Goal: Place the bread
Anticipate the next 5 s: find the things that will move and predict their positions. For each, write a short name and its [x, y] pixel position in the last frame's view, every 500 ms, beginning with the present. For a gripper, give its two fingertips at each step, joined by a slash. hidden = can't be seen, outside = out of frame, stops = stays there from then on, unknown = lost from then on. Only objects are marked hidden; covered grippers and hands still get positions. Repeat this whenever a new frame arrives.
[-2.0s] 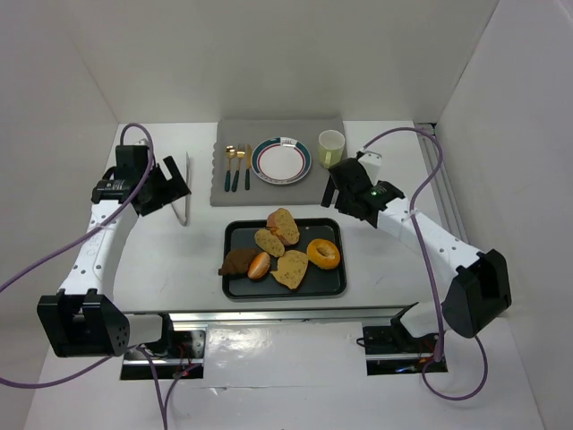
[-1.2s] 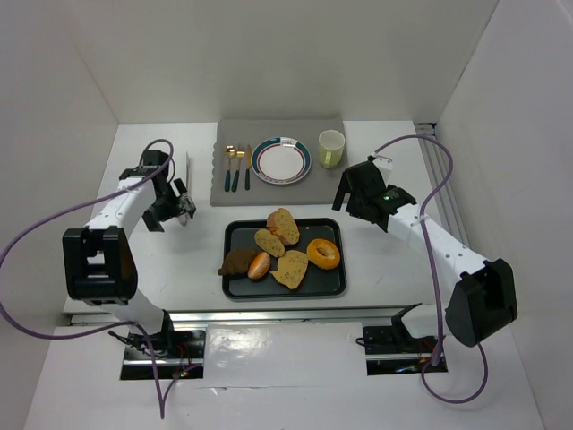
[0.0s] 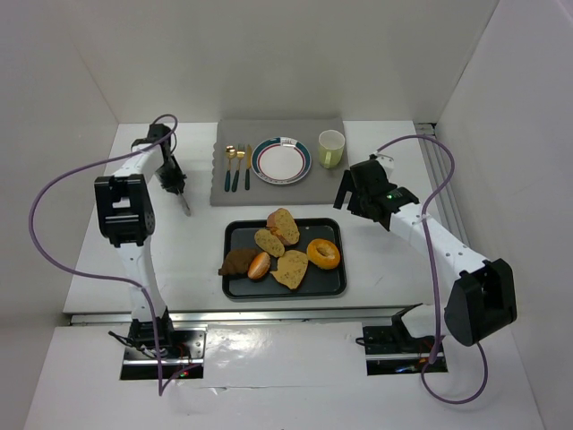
metal tongs: [178, 185] [226, 176] [248, 214] [250, 223] [247, 204] [246, 174] [252, 159] [240, 191] [249, 234] [262, 254] [266, 251]
thick crusty bread slice: [283, 226] [283, 226] [283, 226] [283, 226] [281, 201] [279, 169] [279, 163] stops
small oval bread slice: [269, 242] [269, 242] [269, 242] [269, 242] [269, 242] [269, 242] [269, 242] [270, 242] [271, 241] [276, 238] [283, 234]
robot's left gripper: [178, 192]/[180, 191] [224, 189]/[233, 189] [233, 218]/[249, 221] [237, 229]/[254, 232] [241, 217]/[249, 218] [249, 170]/[257, 169] [246, 168]/[262, 164] [226, 212]/[244, 211] [235, 257]/[254, 254] [249, 265]/[268, 262] [257, 259]/[275, 257]

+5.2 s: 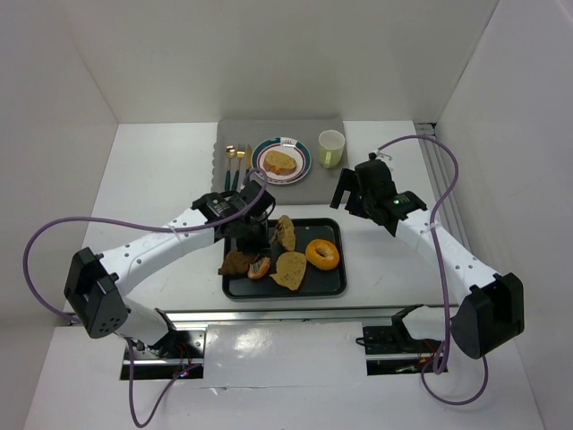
metal tongs: [267, 248] [259, 177] [263, 150] [276, 158] [272, 178] [274, 218] [285, 249] [283, 243] [274, 216] [245, 161] [250, 154]
small oval bread slice: [286, 233] [279, 154] [283, 130] [296, 147] stops
orange bagel: [322, 254] [322, 254] [322, 254] [322, 254] [322, 254] [322, 254] [323, 253] [322, 248] [314, 221] [279, 153] [280, 153]
robot's left gripper: [265, 255]/[270, 255] [259, 196]/[264, 195] [268, 157]/[272, 156] [271, 166]/[283, 163] [265, 153]/[278, 150] [264, 235]/[280, 237] [274, 255]/[288, 258] [277, 252]/[284, 253] [262, 219]/[269, 220] [242, 166]/[249, 164] [242, 168]/[257, 163]
robot's right gripper: [333, 201]/[363, 209] [332, 201]/[362, 210] [333, 201]/[362, 210] [331, 202]/[360, 211] [331, 202]/[360, 211] [343, 198]/[374, 209] [347, 202]/[378, 213] [346, 203]/[377, 214] [346, 205]/[377, 215] [343, 209]/[373, 218] [341, 210]/[371, 219]

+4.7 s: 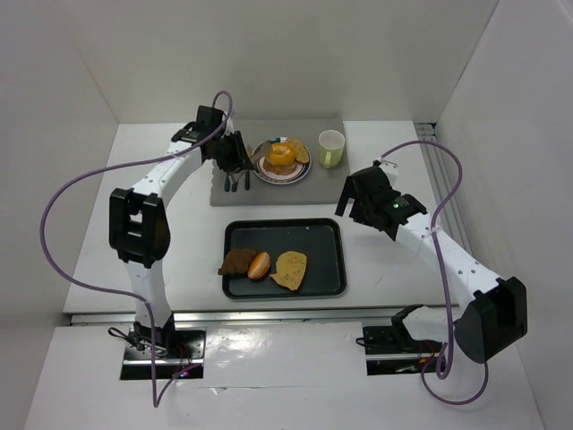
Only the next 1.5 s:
metal tongs: [250, 161] [247, 152] [180, 173] [180, 198]
robot's left gripper: [247, 169]/[253, 167] [239, 160]/[253, 155] [172, 184]/[189, 178] [161, 200]/[187, 189]

